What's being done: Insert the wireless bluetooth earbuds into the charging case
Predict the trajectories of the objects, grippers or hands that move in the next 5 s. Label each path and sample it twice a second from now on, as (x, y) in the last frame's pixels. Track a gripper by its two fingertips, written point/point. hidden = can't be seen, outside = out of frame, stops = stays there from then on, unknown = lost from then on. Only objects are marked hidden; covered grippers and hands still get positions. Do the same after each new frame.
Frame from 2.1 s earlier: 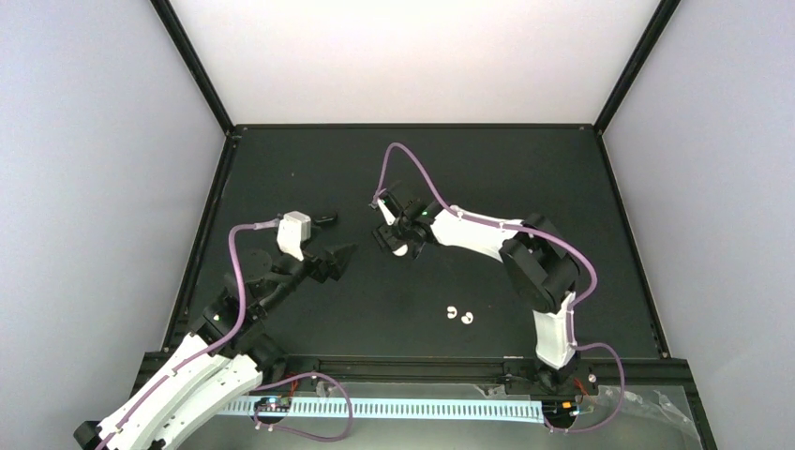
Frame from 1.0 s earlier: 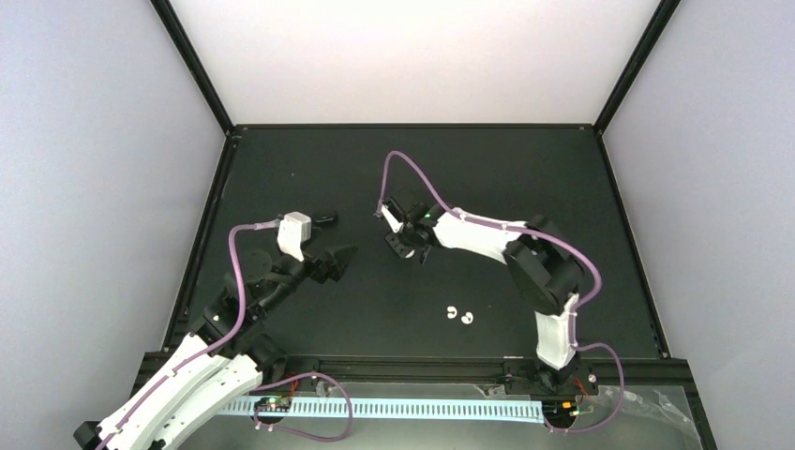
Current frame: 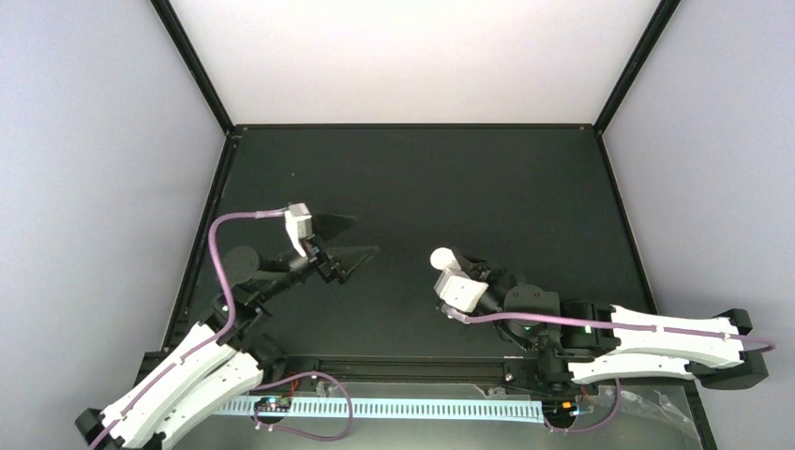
white charging case: (443, 260) (444, 258) (437, 249) (425, 242) (420, 268) (419, 272) (418, 272) (417, 271) hidden (412, 266) (414, 270)
left gripper: (358, 219)/(379, 249) (385, 230)/(400, 266) (371, 228)/(390, 261) (342, 226)/(368, 255) (332, 241)/(359, 258) (333, 243)/(361, 259) stops
right gripper: (441, 270)/(455, 252) (443, 269)/(454, 248) (434, 260)/(446, 243) (419, 250)/(434, 243) (411, 272)/(429, 270) (416, 277)/(430, 270) (428, 284)/(428, 257) (414, 285)/(416, 257) (398, 273)/(415, 257) (398, 267)/(423, 259) (404, 277)/(424, 266)

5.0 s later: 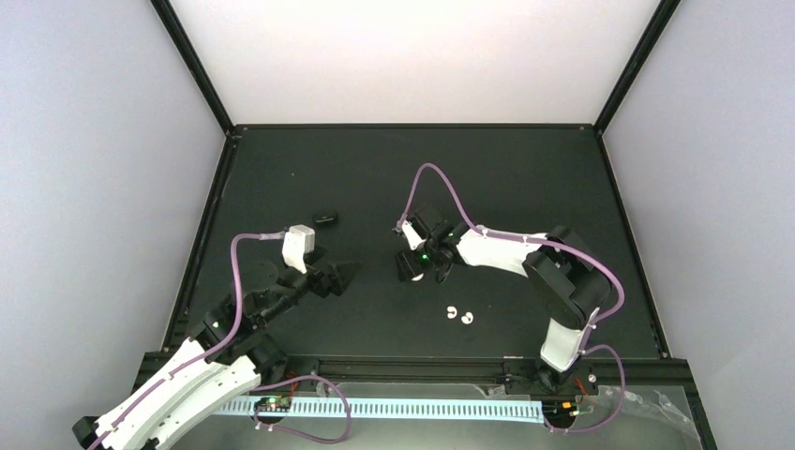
white charging case: (414, 270) (412, 272) (412, 273) (414, 265) (435, 248) (453, 252) (446, 255) (443, 254) (441, 253) (440, 249) (421, 244)
left gripper: (335, 247)/(361, 264) (335, 246)/(363, 264) (335, 246)/(362, 264) (334, 243)/(360, 259) (352, 234)/(376, 252) (401, 231)/(421, 255) (426, 234)/(442, 259) (433, 241)/(445, 261) (436, 244)/(444, 260) (434, 242)/(442, 256) (418, 238)/(424, 253)
right gripper: (404, 277)/(424, 266) (406, 281)/(421, 270) (405, 282)/(420, 270) (410, 275)/(424, 261) (433, 261)/(444, 245) (451, 264)/(463, 247) (443, 265)/(455, 249) (440, 264)/(453, 249) (439, 263)/(452, 248) (432, 270)/(457, 240) (431, 268)/(465, 232)

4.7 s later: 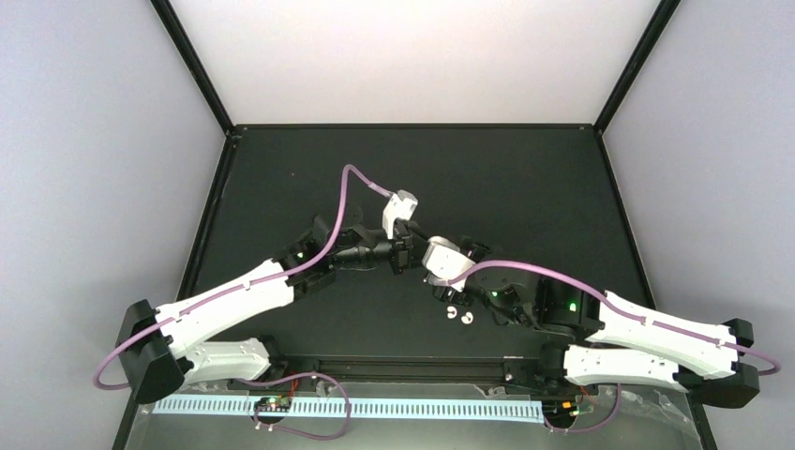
white charging case: (440, 246) (405, 242) (391, 277) (397, 275) (399, 274) (398, 274) (398, 272) (399, 270) (399, 269) (400, 267) (403, 263)
left gripper: (434, 240)/(441, 254) (404, 236)/(410, 252) (393, 271)/(394, 288) (398, 269)/(397, 286) (399, 269)/(398, 285) (398, 269)/(398, 285) (398, 267)/(398, 283) (399, 266)/(399, 281) (399, 264)/(399, 281) (399, 262)/(401, 280) (401, 257)/(401, 275)
right gripper: (427, 275)/(461, 236) (435, 262)/(469, 228) (422, 289)/(429, 246) (411, 287)/(414, 257) (404, 285)/(406, 264) (403, 282)/(406, 266) (403, 280)/(407, 264) (403, 280)/(407, 262) (402, 283)/(407, 262) (405, 278)/(413, 261) (406, 276)/(413, 258)

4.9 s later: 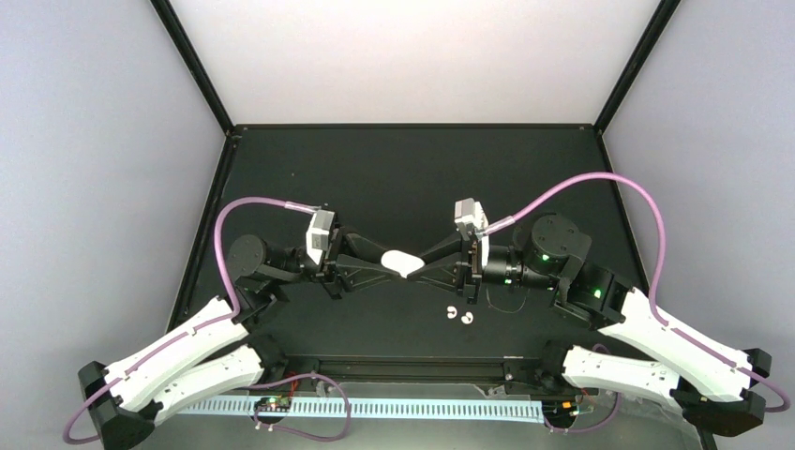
white charging case: (402, 264) (403, 263) (403, 264) (401, 266) (401, 264) (399, 260) (387, 249) (361, 229) (343, 209) (351, 221) (354, 233)
left gripper: (401, 257)/(401, 275) (403, 257)/(403, 274) (402, 258)/(403, 274) (400, 259)/(402, 275) (400, 258)/(402, 274) (398, 256)/(401, 272) (385, 247)/(390, 262) (358, 229)/(366, 242) (340, 210)/(347, 222) (348, 221)/(354, 234) (352, 233)/(357, 247)
right gripper: (406, 276)/(414, 259) (406, 279)/(412, 256) (407, 277)/(413, 248) (407, 272)/(416, 239) (407, 271)/(417, 238) (410, 262)/(423, 230) (425, 245)/(444, 213) (444, 231)/(457, 210) (454, 249)/(457, 240) (453, 284)/(457, 274) (450, 302)/(456, 293)

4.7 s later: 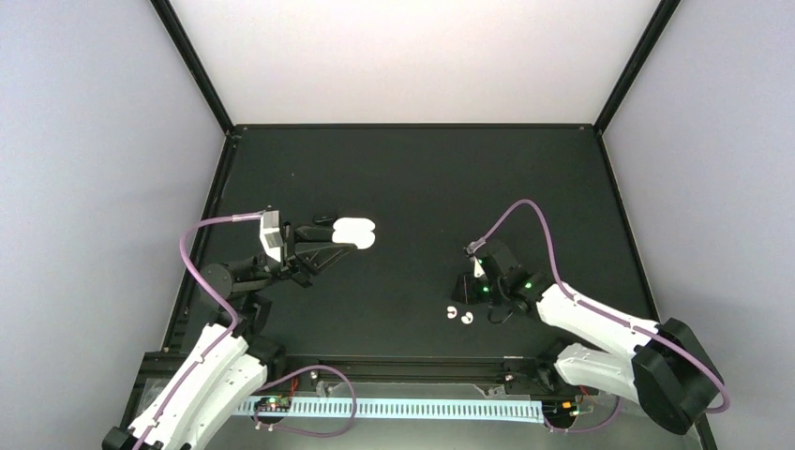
white charging case: (354, 232) (355, 234) (355, 236) (355, 236) (356, 237) (356, 237) (358, 237) (358, 237) (358, 238) (359, 239) (365, 249)
white earbud: (452, 312) hidden hidden hidden hidden (451, 315) (449, 315) (447, 315) (443, 304) (439, 290) (441, 273)
left gripper: (352, 232)/(356, 246) (352, 234)/(358, 248) (353, 236)/(359, 249) (353, 236)/(359, 250) (353, 237)/(359, 250) (354, 237)/(360, 250) (355, 237)/(360, 251) (355, 237)/(360, 251) (356, 238)/(361, 252) (356, 239)/(361, 253) (363, 248)/(367, 261)
right gripper: (452, 298)/(457, 288) (449, 306)/(456, 296) (445, 313)/(454, 304) (444, 318)/(454, 308) (445, 319)/(455, 310) (446, 318)/(455, 311) (446, 318)/(452, 311) (445, 318)/(451, 311) (443, 308)/(447, 301) (440, 294)/(442, 287) (445, 277)/(446, 270)

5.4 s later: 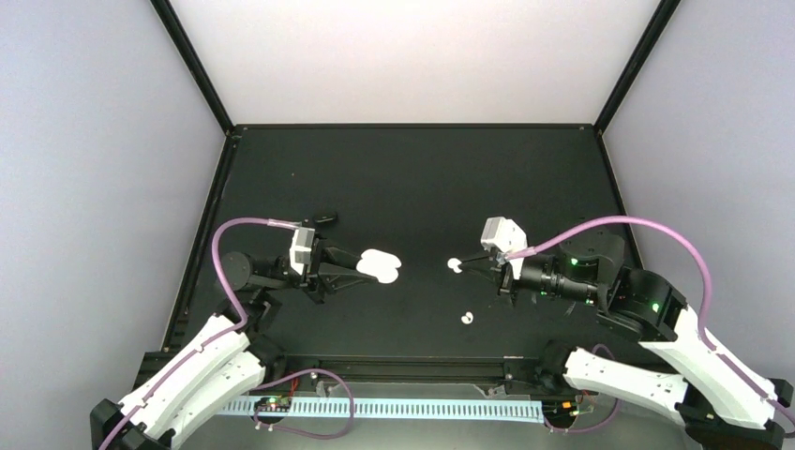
white charging case: (379, 266) (379, 265) (382, 279) (381, 285) (380, 285) (379, 285) (379, 284) stops
left gripper: (376, 264)/(378, 278) (377, 264)/(378, 279) (380, 277)/(380, 293) (378, 282)/(378, 298) (377, 282)/(377, 298) (377, 282)/(377, 297) (376, 282)/(376, 297) stops
right gripper: (458, 267)/(460, 261) (449, 263)/(450, 256) (406, 283)/(407, 277) (387, 288)/(388, 282) (382, 288)/(383, 282) (380, 288)/(381, 282) (377, 288)/(378, 282) (375, 287)/(376, 281) (373, 285)/(374, 278) (374, 284)/(376, 275) (375, 283)/(378, 271)

